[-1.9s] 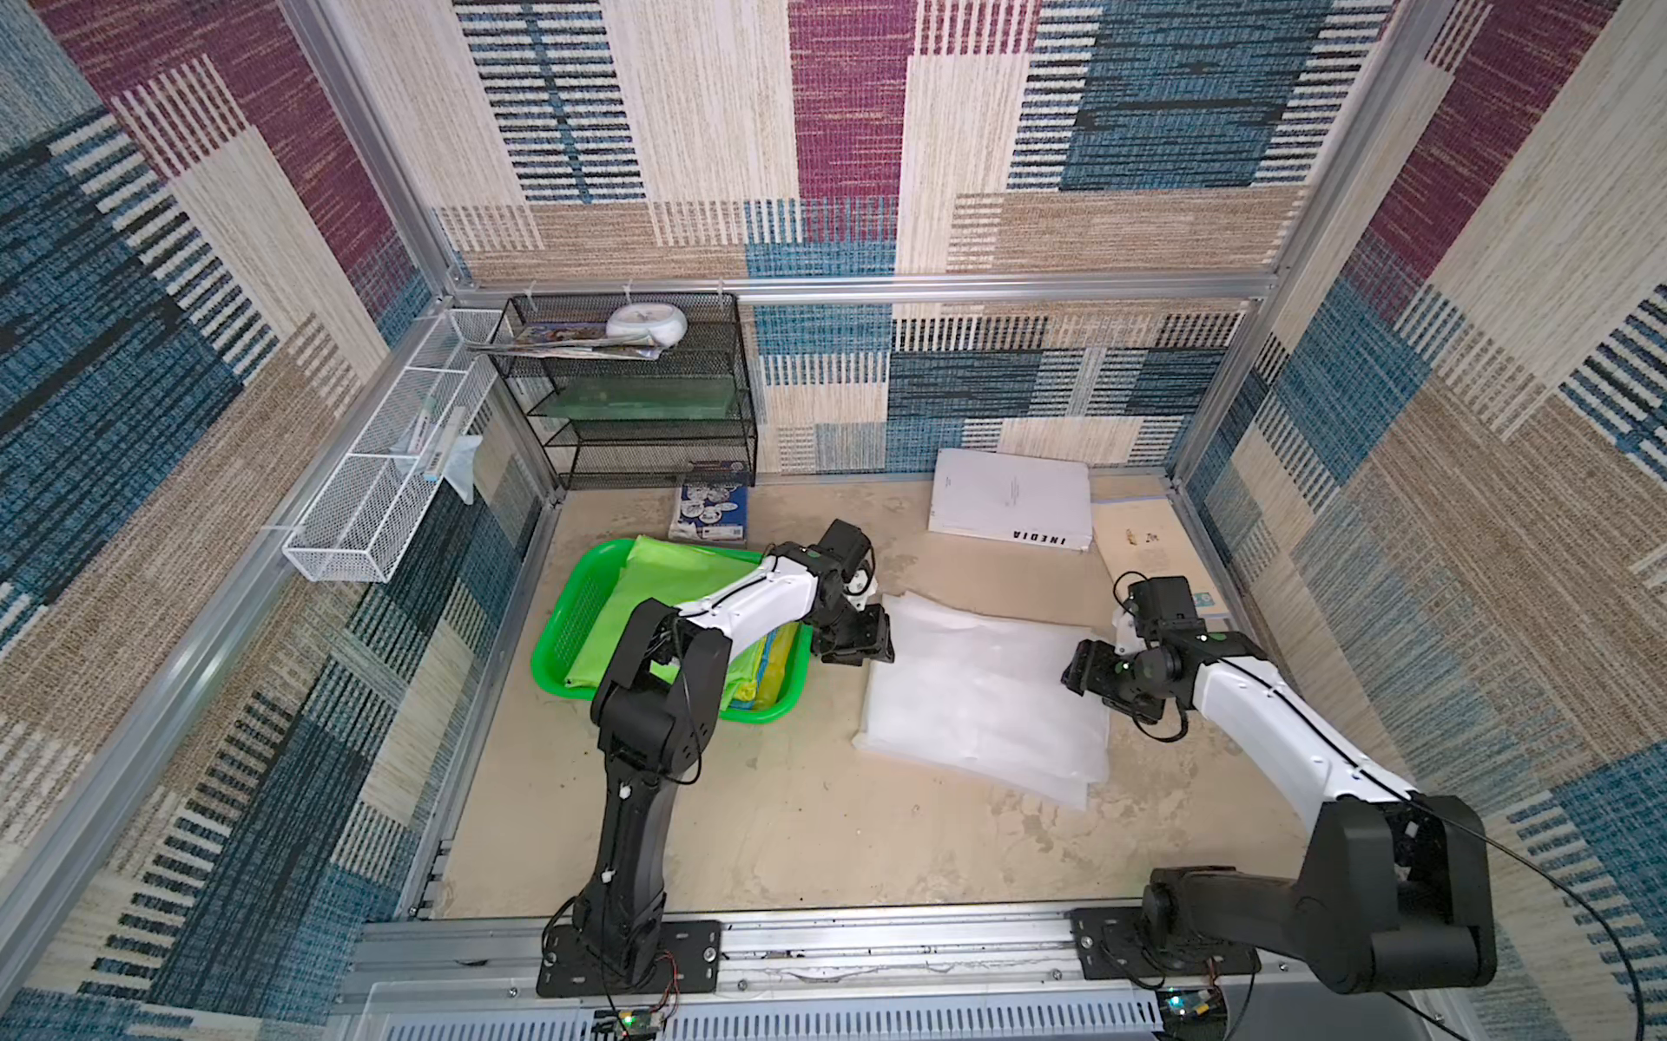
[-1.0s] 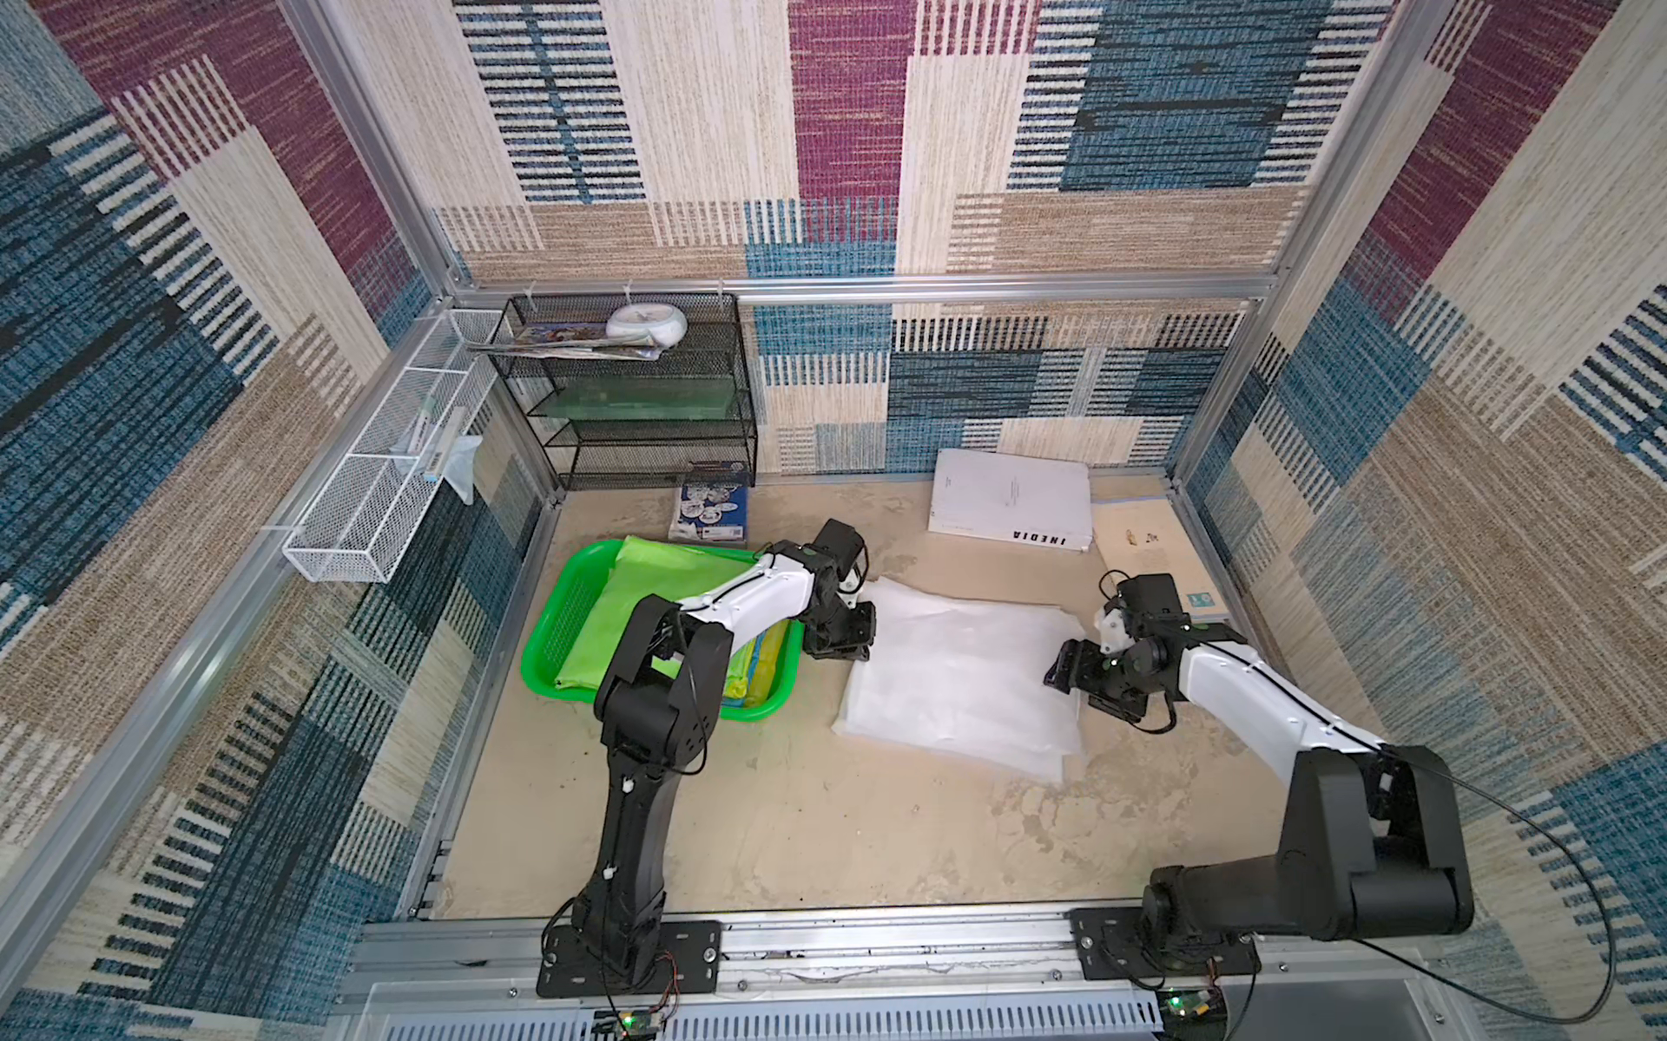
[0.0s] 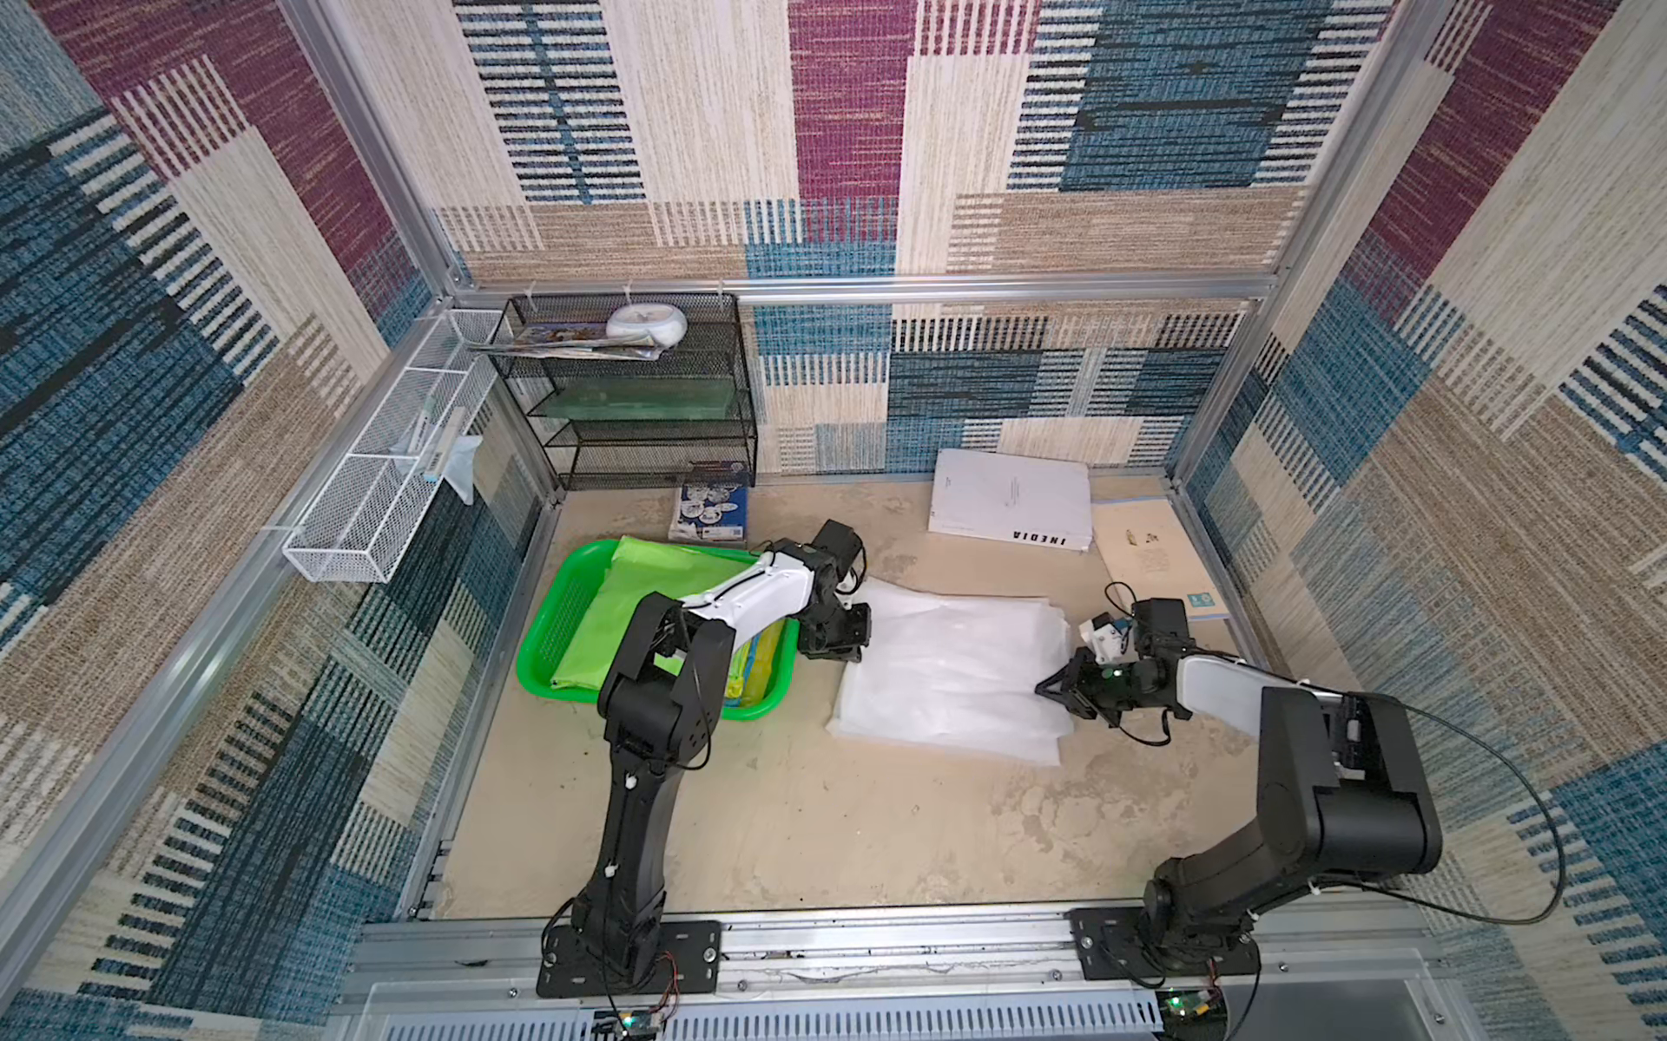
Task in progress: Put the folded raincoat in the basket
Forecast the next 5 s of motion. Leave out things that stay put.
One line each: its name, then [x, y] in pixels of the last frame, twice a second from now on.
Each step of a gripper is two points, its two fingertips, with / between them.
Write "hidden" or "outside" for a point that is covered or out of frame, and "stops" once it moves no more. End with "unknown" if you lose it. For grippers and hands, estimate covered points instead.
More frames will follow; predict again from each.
white folded raincoat: [953, 671] [899, 634] [805, 575] [680, 596] [675, 617] [783, 649] [816, 659] [830, 663] stops
green plastic basket: [659, 627] [659, 627] [659, 627] [659, 627] [659, 630] [759, 654] [799, 662] [824, 667] [844, 671] stops
robot's left gripper: [856, 659]/[859, 659] [863, 603]/[866, 602] [699, 560]/[702, 559] [568, 578]/[572, 577] [571, 594]/[574, 593] [660, 644]/[663, 643] [747, 655]/[750, 654] [737, 662]/[741, 661] [724, 667]/[749, 661] [723, 599]/[745, 593] [767, 589]/[771, 588]
robot's right gripper: [1039, 689]/[1041, 692] [1048, 634]/[1049, 635] [897, 587]/[898, 588] [770, 603]/[772, 604] [763, 635]/[765, 636] [866, 658]/[868, 658] [947, 648]/[949, 649] [937, 667]/[939, 668] [926, 666]/[943, 674] [956, 606]/[977, 611] [899, 594]/[910, 601]

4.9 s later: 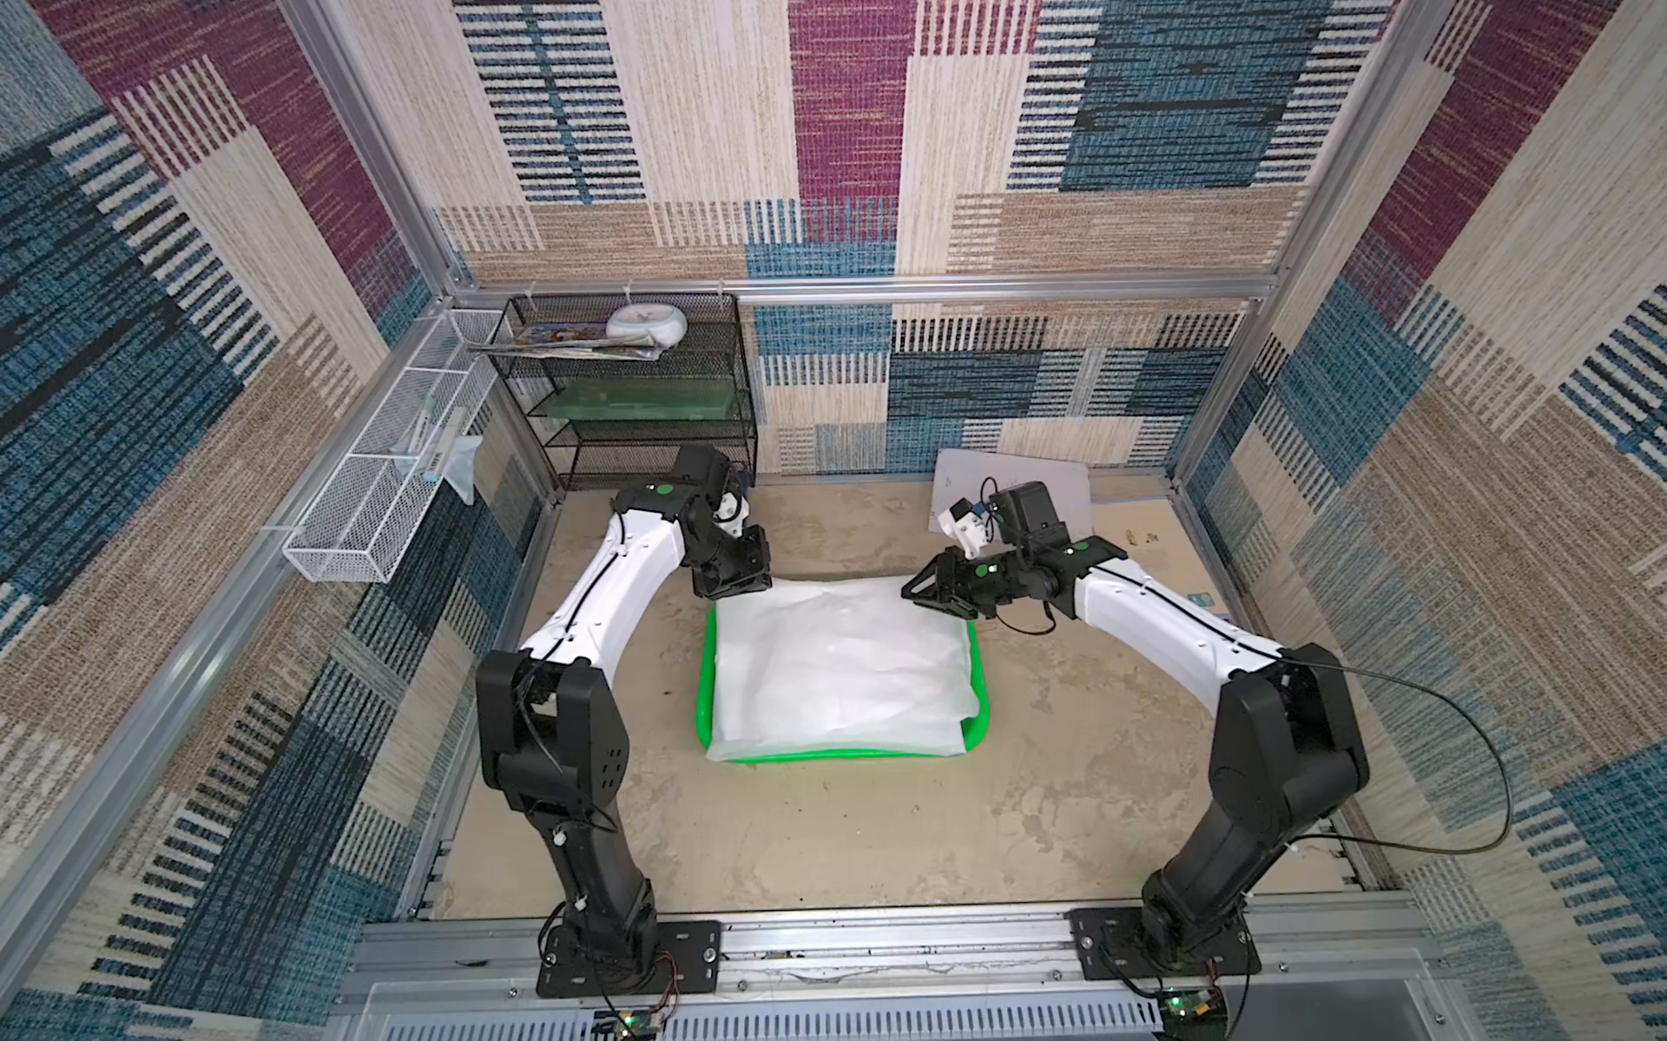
robot's left gripper: [766, 586]/[771, 584] [737, 590]/[740, 588] [766, 617]/[771, 615] [767, 727]/[768, 727] [764, 742]/[766, 741] [753, 750]/[754, 749] [740, 700]/[743, 699] [748, 621]/[753, 619] [722, 605]/[737, 599] [586, 679]/[643, 653] [598, 671]/[645, 654]
robot's right gripper: [903, 591]/[915, 598] [908, 607]/[920, 612] [897, 611]/[911, 615] [920, 684]/[934, 687] [899, 715]/[913, 715] [931, 724]/[948, 723] [935, 675]/[955, 672] [927, 606]/[944, 607] [940, 581]/[962, 584] [1064, 599]/[1132, 617] [1101, 615]/[1168, 634]

